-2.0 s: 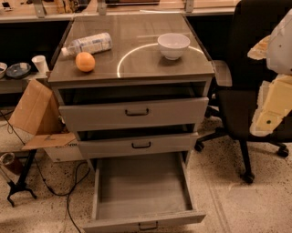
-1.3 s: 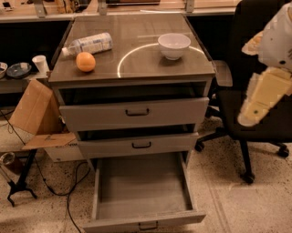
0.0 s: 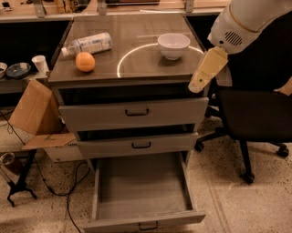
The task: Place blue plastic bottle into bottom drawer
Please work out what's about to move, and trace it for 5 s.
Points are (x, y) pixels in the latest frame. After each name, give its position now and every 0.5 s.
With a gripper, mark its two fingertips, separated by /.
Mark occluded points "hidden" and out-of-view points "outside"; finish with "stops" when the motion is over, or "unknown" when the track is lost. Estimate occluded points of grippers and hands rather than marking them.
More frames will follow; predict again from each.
robot gripper with yellow fingers: (194, 90)/(193, 86) (181, 83)/(181, 78) (167, 76)/(168, 71) (151, 65)/(152, 61) (134, 56)/(133, 51) (131, 55)/(130, 51) (125, 55)/(125, 51) (114, 50)/(113, 46) (104, 43)/(104, 39) (95, 35)/(95, 32) (86, 31)/(86, 28)

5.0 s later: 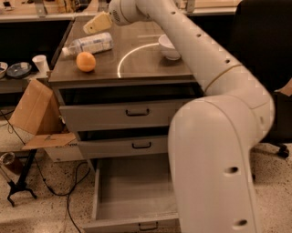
clear plastic bottle with blue label: (89, 44) (89, 44) (89, 44) (89, 44) (89, 44) (89, 44) (89, 44) (89, 44) (89, 44) (87, 43) (82, 41)
robot gripper with yellow fingers: (86, 31)/(86, 28) (83, 33)/(83, 30) (83, 35)/(83, 31) (83, 37)/(82, 33) (81, 40)/(81, 37) (82, 43)/(82, 39) (83, 44)/(83, 40) (83, 47)/(83, 42) (84, 50)/(84, 45) (87, 48)/(87, 43) (94, 43)/(93, 40)

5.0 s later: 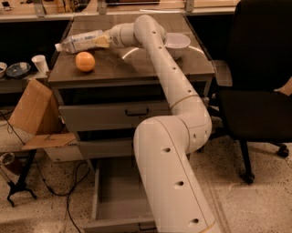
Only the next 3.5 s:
clear plastic bottle with blue label: (82, 41) (80, 35) (81, 29) (83, 25) stops
robot gripper with yellow fingers: (94, 43)/(93, 40) (98, 40)/(97, 37) (96, 42)/(95, 39) (92, 45)/(91, 42) (90, 46)/(89, 44) (90, 37)/(89, 35) (89, 28)/(89, 25) (90, 21)/(89, 18)

